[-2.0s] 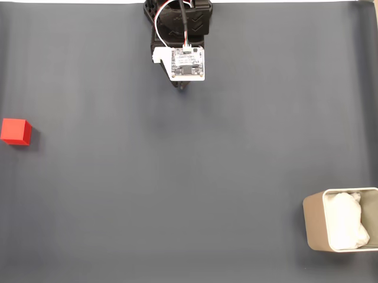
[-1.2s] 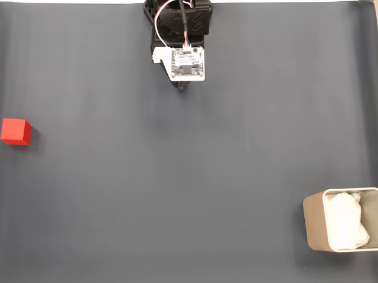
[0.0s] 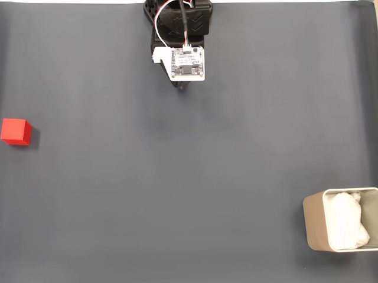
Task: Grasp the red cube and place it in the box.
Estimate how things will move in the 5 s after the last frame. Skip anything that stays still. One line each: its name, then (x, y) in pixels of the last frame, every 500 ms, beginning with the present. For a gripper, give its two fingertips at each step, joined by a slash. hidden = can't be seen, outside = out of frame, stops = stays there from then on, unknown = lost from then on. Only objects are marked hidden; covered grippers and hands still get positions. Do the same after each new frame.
black robot gripper: (176, 87)/(181, 89) (175, 87)/(180, 89) (175, 97)/(182, 99) (156, 103)/(164, 106) (105, 102)/(111, 107) (42, 89)/(47, 96) (8, 87)/(12, 96) (2, 102)/(4, 112) (0, 104)/(11, 124) (0, 101)/(26, 133) (1, 111)/(33, 145)

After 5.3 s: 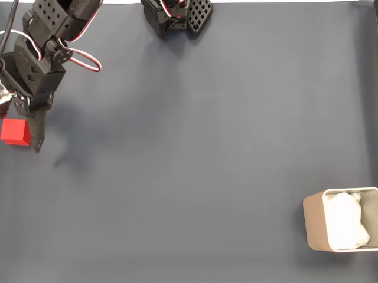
red cube: (16, 131) (13, 131) (9, 131) (24, 133) (28, 134) (28, 134) (29, 134) (35, 138) (41, 145) (45, 151) (49, 156)
black robot gripper: (1, 117)/(37, 152) (0, 121)/(32, 158) (0, 127)/(26, 165) (0, 131)/(12, 170) (4, 129)/(20, 166) (9, 125)/(35, 160) (15, 123)/(50, 157) (24, 127)/(61, 160) (31, 133)/(68, 167) (34, 141)/(66, 169) (37, 148)/(61, 171)

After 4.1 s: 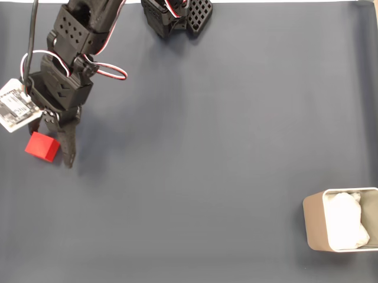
red cube: (43, 147) (46, 152) (49, 157) (51, 159) (50, 159) (49, 159) (48, 160) (49, 165) (75, 183) (127, 203) (192, 215)
black robot gripper: (32, 134)/(69, 168) (35, 142)/(65, 170) (37, 150)/(60, 171) (39, 153)/(64, 174) (39, 154)/(66, 176) (39, 154)/(64, 175) (39, 155)/(61, 174) (40, 160)/(61, 178) (64, 182)/(89, 194) (113, 206)/(144, 210) (176, 221)/(212, 216)

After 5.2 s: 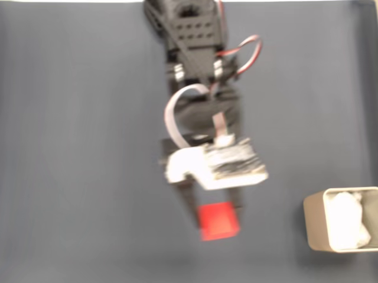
red cube: (218, 221) (266, 214) (314, 207) (343, 202) (356, 205) (359, 208) (360, 210) (361, 211) (354, 212) (337, 215) (337, 215)
black robot gripper: (201, 228)/(239, 219) (250, 223)/(285, 210) (299, 218)/(332, 201) (328, 215)/(359, 195) (342, 218)/(371, 198) (346, 221)/(374, 200) (348, 224)/(376, 203) (349, 225)/(377, 203) (350, 225)/(377, 200) (353, 228)/(377, 190) (351, 228)/(377, 191)

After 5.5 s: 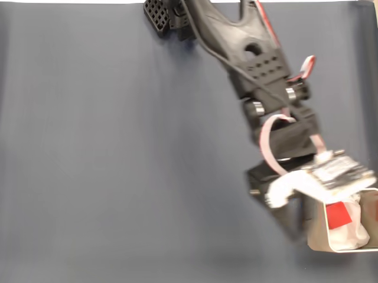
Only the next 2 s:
black robot gripper: (295, 239)/(316, 233) (194, 180)/(205, 179) (172, 121)/(179, 122) (172, 87)/(178, 90) (174, 87)/(179, 89)

